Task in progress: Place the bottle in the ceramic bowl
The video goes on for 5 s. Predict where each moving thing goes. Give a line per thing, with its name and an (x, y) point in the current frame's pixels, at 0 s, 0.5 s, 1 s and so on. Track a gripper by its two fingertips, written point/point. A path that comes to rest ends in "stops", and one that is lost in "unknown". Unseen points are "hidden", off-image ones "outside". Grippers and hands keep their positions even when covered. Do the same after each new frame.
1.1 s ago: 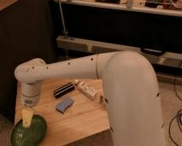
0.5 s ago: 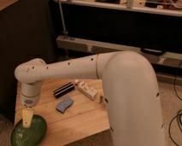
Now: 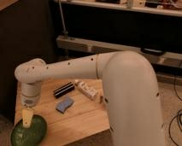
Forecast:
plastic bottle with white label: (87, 90) (87, 90) (87, 90) (87, 90) (87, 90) (87, 90) (87, 90) (87, 90) (86, 90) (85, 89) (83, 88)
black eraser with white stripes: (64, 90) (64, 90) (64, 90) (64, 90) (64, 90) (64, 90) (64, 90) (64, 90) (64, 90) (62, 91) (61, 92)
robot's right gripper: (25, 126)/(29, 106) (25, 126)/(29, 106) (27, 125)/(32, 104) (50, 111)/(58, 92) (55, 108)/(64, 90) (55, 105)/(63, 87) (59, 89)/(67, 73) (72, 83)/(80, 70) (79, 86)/(86, 74) (81, 91)/(87, 82) (79, 88)/(80, 87)

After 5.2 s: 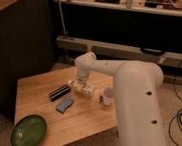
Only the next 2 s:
plastic bottle with white label: (82, 87) (71, 87) (56, 96) (39, 113) (27, 125)
robot's right gripper: (79, 86)/(79, 85) (69, 83)/(69, 82) (54, 94)/(54, 93) (36, 114)/(35, 110) (22, 140)/(13, 126)

